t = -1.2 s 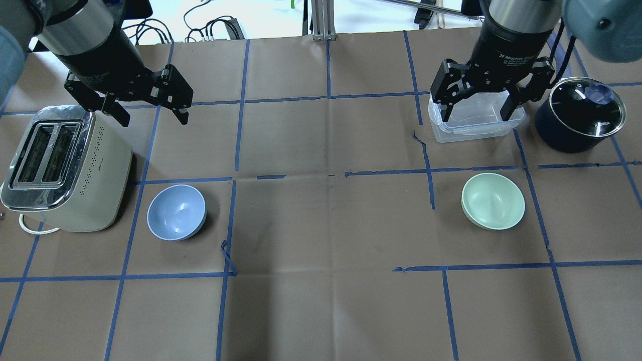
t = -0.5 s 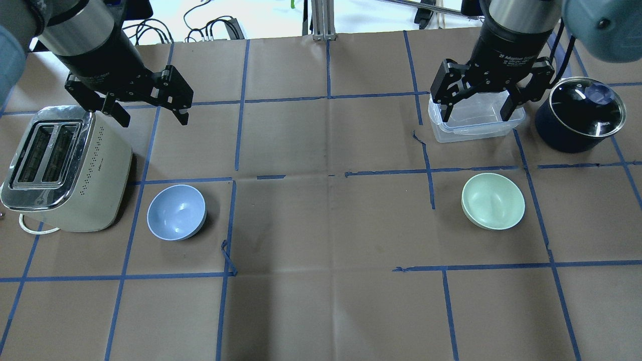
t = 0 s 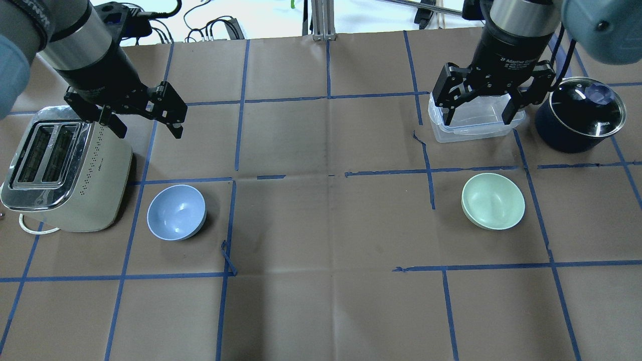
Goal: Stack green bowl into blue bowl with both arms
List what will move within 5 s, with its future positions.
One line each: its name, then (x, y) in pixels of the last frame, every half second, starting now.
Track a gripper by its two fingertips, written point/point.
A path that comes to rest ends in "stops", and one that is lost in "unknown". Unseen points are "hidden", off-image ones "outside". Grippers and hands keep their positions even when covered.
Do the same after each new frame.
blue bowl: (177, 213) (177, 213) (177, 213) (177, 213) (177, 212) (192, 191) (259, 160) (306, 155) (322, 159) (326, 162) (326, 162)
green bowl: (493, 202) (493, 202) (493, 202) (493, 202) (493, 202) (493, 202) (493, 202) (488, 197) (494, 186) (494, 170) (464, 148)
robot's left gripper: (129, 136)/(180, 135) (161, 175)/(204, 176) (185, 198)/(221, 198) (191, 202)/(225, 204) (203, 213)/(210, 214) (217, 195)/(219, 195) (286, 162)/(287, 162) (340, 157)/(341, 158) (344, 167)/(348, 168) (334, 157)/(358, 163) (257, 123)/(301, 132)
robot's right gripper: (448, 121)/(502, 121) (482, 137)/(535, 135) (545, 156)/(594, 154) (541, 174)/(586, 172) (511, 188)/(551, 187) (491, 199)/(529, 199) (494, 202)/(525, 202) (507, 199)/(514, 199) (517, 188)/(518, 188) (538, 166)/(540, 166) (543, 143)/(545, 143)

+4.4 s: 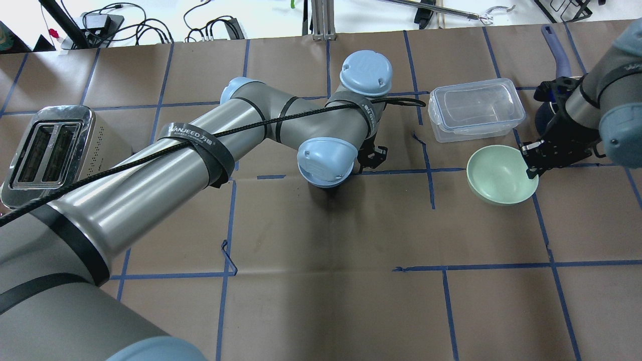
green bowl: (503, 175) (472, 154) (442, 132) (355, 129) (320, 137) (322, 148) (325, 157) stops
robot's left gripper: (340, 164)/(356, 167) (287, 132)/(328, 141) (190, 110)/(238, 115) (169, 111)/(219, 112) stops
robot's right gripper: (530, 175)/(532, 175) (551, 147)/(553, 147) (481, 132)/(483, 132) (382, 132)/(384, 132) (344, 142)/(345, 143) (350, 150)/(352, 150) (351, 159)/(353, 159) (342, 151)/(366, 155) (353, 130)/(393, 136) (412, 134)/(462, 137) (435, 137)/(490, 140)

